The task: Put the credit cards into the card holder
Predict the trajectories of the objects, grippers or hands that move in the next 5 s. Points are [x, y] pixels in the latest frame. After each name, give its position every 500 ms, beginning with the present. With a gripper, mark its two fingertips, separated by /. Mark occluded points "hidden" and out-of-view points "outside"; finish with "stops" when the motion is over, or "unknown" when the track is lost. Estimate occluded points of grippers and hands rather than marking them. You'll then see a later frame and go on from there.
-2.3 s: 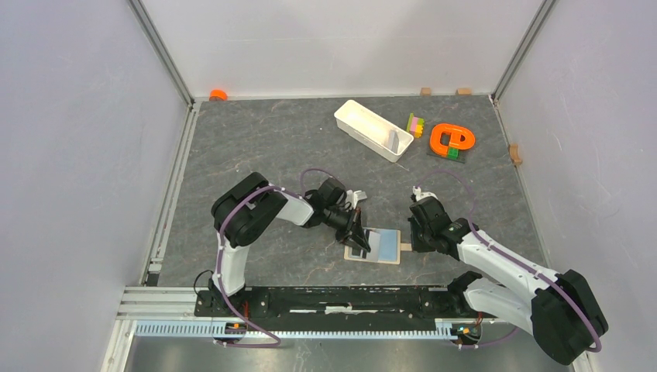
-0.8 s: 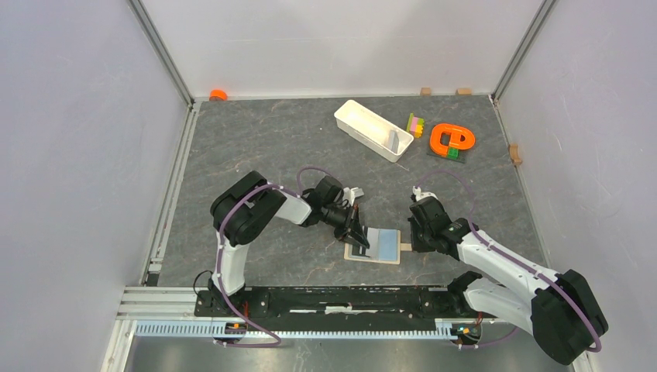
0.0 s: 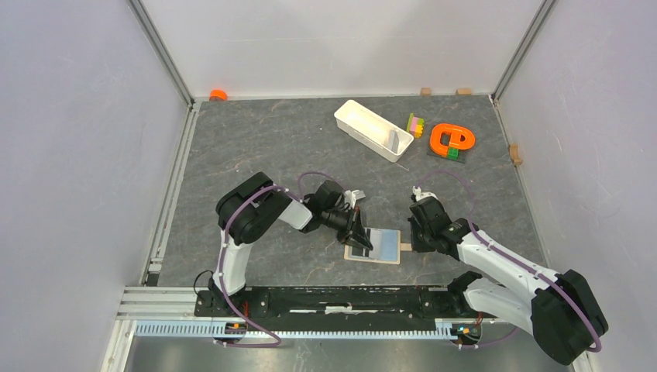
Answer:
robot's left gripper: [372, 249]/[372, 249] [377, 250]/[377, 250] [367, 241]/[376, 240] [365, 247]/[374, 247] [371, 247]/[379, 247] [377, 246]/[385, 247] [384, 248]/[392, 248] [370, 234]/[381, 236] [350, 241]/[363, 242] stops
robot's right gripper: [414, 245]/[414, 245] [414, 245]/[414, 245] [415, 244]/[415, 244] [416, 245]/[416, 245] [416, 245]/[416, 245] [416, 245]/[416, 245] [416, 246]/[416, 246] [404, 234]/[414, 232] [398, 247]/[403, 247] stops

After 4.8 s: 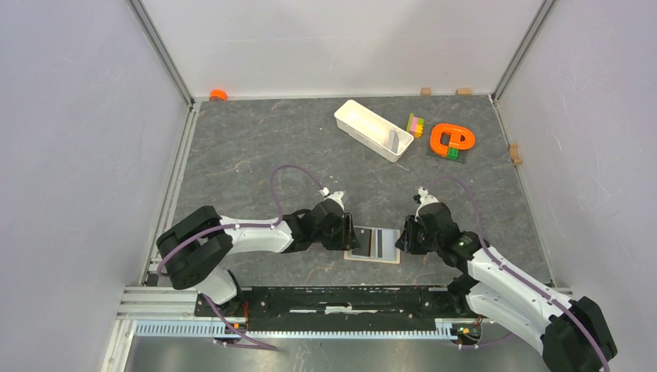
robot's left gripper: [349, 245]/[359, 245] [349, 245]/[359, 245] [349, 246]/[358, 246] [349, 246]/[357, 246] [350, 246]/[358, 246] [351, 247]/[359, 247] [352, 247]/[359, 247] [351, 246]/[361, 247] [332, 235]/[349, 235] [294, 188]/[318, 188] [279, 184]/[304, 186]
robot's right gripper: [396, 244]/[400, 244] [394, 248]/[397, 248] [390, 247]/[392, 247] [388, 245]/[389, 245] [383, 241]/[385, 241] [373, 238]/[376, 238] [370, 241]/[373, 240] [392, 239]/[397, 239] [401, 216]/[420, 215] [391, 160]/[413, 159] [381, 139]/[401, 139]

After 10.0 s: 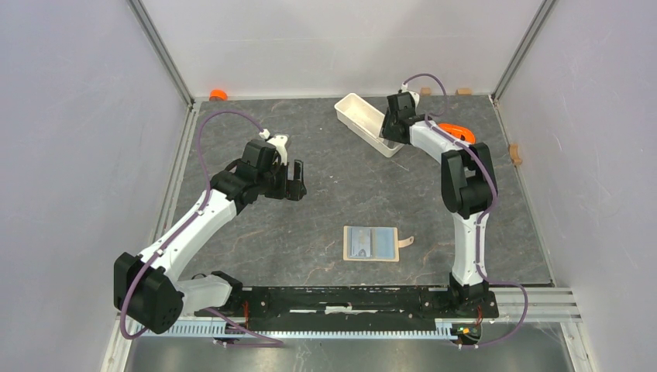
gold credit card: [391, 141] [398, 145] [402, 146] [405, 147] [407, 147] [409, 147] stops
white rectangular tray: [371, 124] [378, 129] [380, 131] [382, 132] [384, 132] stops
robot's right gripper: [388, 134]/[398, 137] [399, 140]/[409, 141] [404, 141]/[413, 142] [408, 143]/[414, 143] [411, 140]/[415, 141] [412, 140]/[417, 141] [414, 141]/[417, 141] [414, 142]/[419, 142] [416, 142]/[420, 142] [415, 142]/[424, 143] [416, 146]/[424, 146]

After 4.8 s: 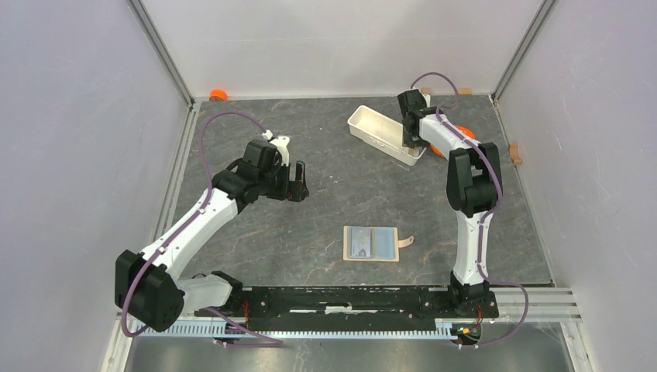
gold credit card: [413, 148] [414, 147] [415, 148] [416, 148] [416, 148] [418, 147] [419, 143] [412, 156] [396, 200] [384, 238] [381, 243]
robot's left gripper: [283, 190]/[307, 193] [283, 190]/[307, 193] [283, 190]/[307, 193] [283, 190]/[307, 193] [283, 190]/[307, 193] [284, 190]/[308, 193] [284, 189]/[308, 193] [288, 194]/[310, 197] [325, 230]/[344, 230] [335, 236]/[352, 234] [337, 238]/[352, 237]
robot's right gripper: [415, 145]/[425, 146] [417, 143]/[424, 143] [418, 143]/[424, 143] [420, 143]/[426, 143] [422, 144]/[428, 143] [425, 142]/[428, 142] [425, 135]/[425, 135] [419, 119]/[419, 119] [397, 205]/[397, 205] [385, 230]/[385, 230] [383, 235]/[383, 235]

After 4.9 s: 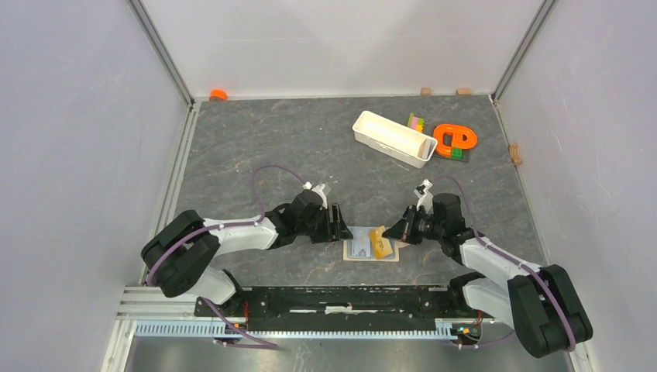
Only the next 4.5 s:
gold credit card: [381, 243] [379, 243] [376, 243] [374, 242] [372, 242] [369, 242] [366, 242] stops
robot's right gripper: [383, 234]/[383, 234] [382, 238]/[382, 238] [380, 236]/[380, 236] [379, 233]/[379, 233] [378, 235]/[378, 235] [374, 235]/[374, 235] [370, 234]/[372, 235] [374, 228]/[384, 228] [369, 240]/[377, 240] [356, 241]/[363, 241]

